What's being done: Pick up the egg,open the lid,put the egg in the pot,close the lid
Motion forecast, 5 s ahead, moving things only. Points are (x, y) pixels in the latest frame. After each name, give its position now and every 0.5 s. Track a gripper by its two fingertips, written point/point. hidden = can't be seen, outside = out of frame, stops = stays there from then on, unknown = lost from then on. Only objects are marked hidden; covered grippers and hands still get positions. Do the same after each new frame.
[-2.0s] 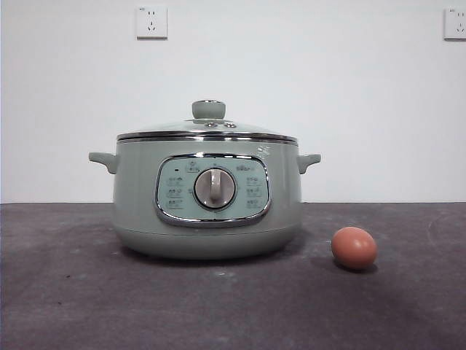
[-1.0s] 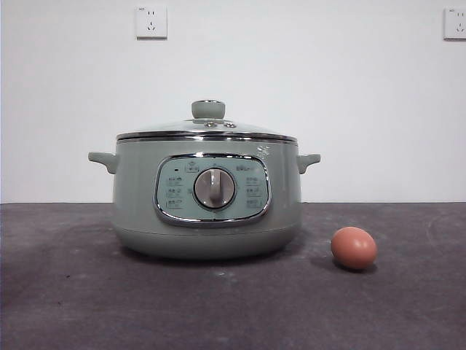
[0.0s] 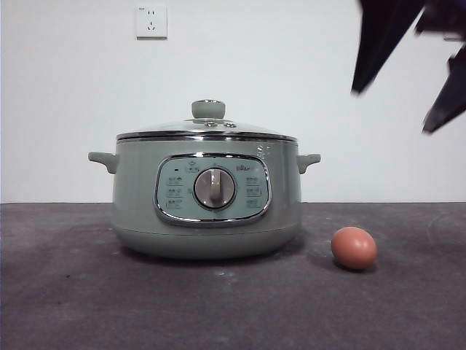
brown egg: (354, 248) (354, 248) (354, 248) (361, 221) (383, 98) hidden hidden hidden hidden (407, 1) (267, 61)
glass pot lid with green knob: (208, 126) (208, 126) (208, 126) (208, 126) (208, 126) (208, 126) (208, 126) (208, 126) (208, 126) (183, 58) hidden
left gripper: outside outside outside outside outside (117, 30)/(158, 2) (186, 109)/(233, 95) (187, 117)/(225, 110) (192, 119)/(223, 114) (164, 39)/(200, 35) outside
right gripper: (355, 93)/(426, 132) (326, 208)/(400, 220) (322, 242)/(389, 250) (340, 222)/(383, 223) (361, 97)/(406, 97) outside outside outside outside outside (230, 66)/(263, 76)

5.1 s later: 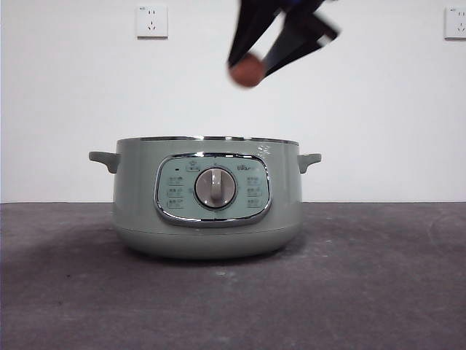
glass pot lid with green knob: hidden hidden hidden (131, 20) (177, 72) (197, 110) (202, 120) (207, 124) stops
left gripper: outside outside outside outside (163, 50)/(198, 46) (184, 94)/(216, 91) (190, 106)/(221, 103) (194, 113)/(224, 110) (195, 117)/(224, 114) (190, 118)/(227, 113) outside
right gripper: (230, 66)/(263, 76) (198, 181)/(231, 186) (205, 100)/(255, 105) outside outside outside outside outside outside outside outside

